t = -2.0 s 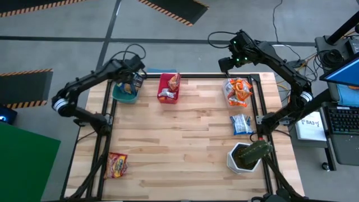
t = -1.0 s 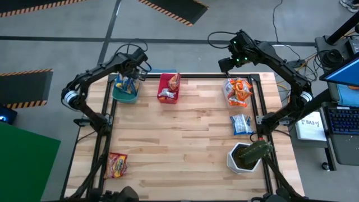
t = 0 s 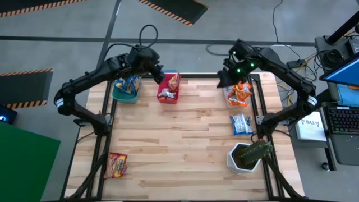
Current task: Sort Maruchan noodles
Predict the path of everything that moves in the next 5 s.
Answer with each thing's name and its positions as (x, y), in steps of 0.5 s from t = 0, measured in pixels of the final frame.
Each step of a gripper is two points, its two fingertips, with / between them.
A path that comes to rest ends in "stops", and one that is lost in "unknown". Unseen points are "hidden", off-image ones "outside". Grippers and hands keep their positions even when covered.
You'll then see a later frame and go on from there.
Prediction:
blue and white noodle packet: (242, 125) (242, 125) (242, 125) (239, 124) (224, 120) (200, 111) (185, 99) (183, 99) (179, 98) (175, 96) (163, 94)
robot's left gripper: (159, 62)/(162, 65) (160, 62)/(163, 65) (159, 62)/(163, 65) (159, 62)/(163, 65) (161, 64)/(164, 67) (172, 68)/(174, 72) (183, 77)/(184, 86) (178, 91)/(177, 101) (181, 97)/(181, 102) (179, 97)/(179, 97) (158, 91)/(158, 91)
robot's right gripper: (217, 87)/(220, 86) (229, 112)/(233, 110) (238, 127)/(246, 122) (233, 128)/(240, 125) (230, 123)/(230, 123) (201, 107)/(201, 107) (187, 94)/(187, 94) (186, 94)/(186, 94) (186, 94)/(186, 94) (185, 88)/(185, 88) (189, 69)/(188, 70)

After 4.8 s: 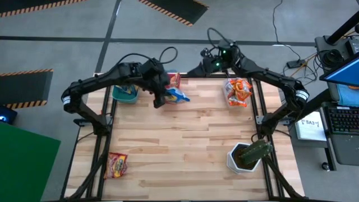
blue and white noodle packet: (173, 95) (149, 93) (126, 91) (126, 93) stops
red noodle packet: (116, 166) (116, 166) (116, 166) (116, 166) (116, 166) (116, 166) (116, 166) (116, 166) (116, 166) (117, 166) (131, 157)
robot's left gripper: (171, 94)/(171, 94) (136, 86)/(136, 86) (126, 86)/(126, 86) (124, 90)/(124, 90) (126, 89)/(128, 92) (134, 89)/(137, 92) (143, 107)/(147, 109) (121, 148)/(128, 153) (119, 154)/(127, 158) (125, 157)/(130, 160) (137, 155)/(137, 155)

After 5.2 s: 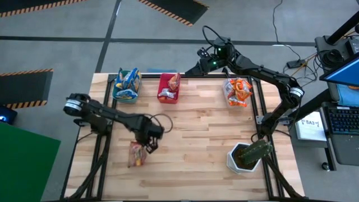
red noodle packet: (137, 154) (166, 109) (183, 114) (183, 114) (183, 114) (183, 114) (183, 116) (183, 117) (181, 113) (180, 109) (176, 99)
robot's left gripper: (144, 145)/(144, 145) (167, 115)/(167, 115) (172, 98)/(172, 98) (172, 100)/(172, 100) (178, 110)/(178, 110) (177, 118)/(177, 118) (176, 122)/(176, 122) (177, 122)/(177, 122) (178, 121)/(178, 121) (174, 116)/(174, 116) (165, 96)/(165, 96)
robot's right gripper: (186, 73)/(186, 74) (185, 81)/(185, 83) (191, 93)/(190, 92) (192, 90)/(196, 89) (192, 102)/(197, 101) (188, 109)/(194, 106) (185, 112)/(191, 109) (181, 117)/(184, 114) (182, 115)/(183, 115) (184, 109)/(184, 109) (177, 85)/(177, 85)

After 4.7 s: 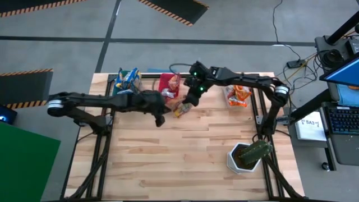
red noodle packet: (179, 107) (174, 93) (169, 80) (169, 82) (167, 82) stops
robot's left gripper: (171, 111)/(171, 111) (157, 85)/(157, 85) (152, 80)/(152, 80) (154, 82)/(154, 82) (151, 81)/(151, 81) (131, 81)/(131, 81) (123, 85)/(123, 85) (125, 85)/(125, 85) (131, 97)/(131, 97) (135, 104)/(135, 104) (138, 108)/(138, 108)
robot's right gripper: (183, 103)/(183, 103) (173, 75)/(173, 75) (172, 76)/(172, 76) (167, 79)/(170, 78) (164, 76)/(165, 75) (170, 70)/(170, 70) (183, 75)/(183, 75) (207, 76)/(207, 76) (229, 84)/(229, 84) (238, 91)/(238, 91) (233, 96)/(233, 96)

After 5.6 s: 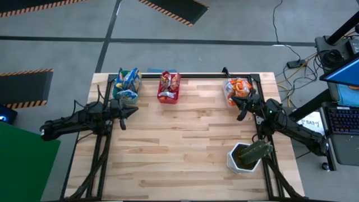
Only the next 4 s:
robot's right gripper: (230, 98)/(230, 98) (230, 98)/(230, 98) (227, 108)/(227, 108) stops

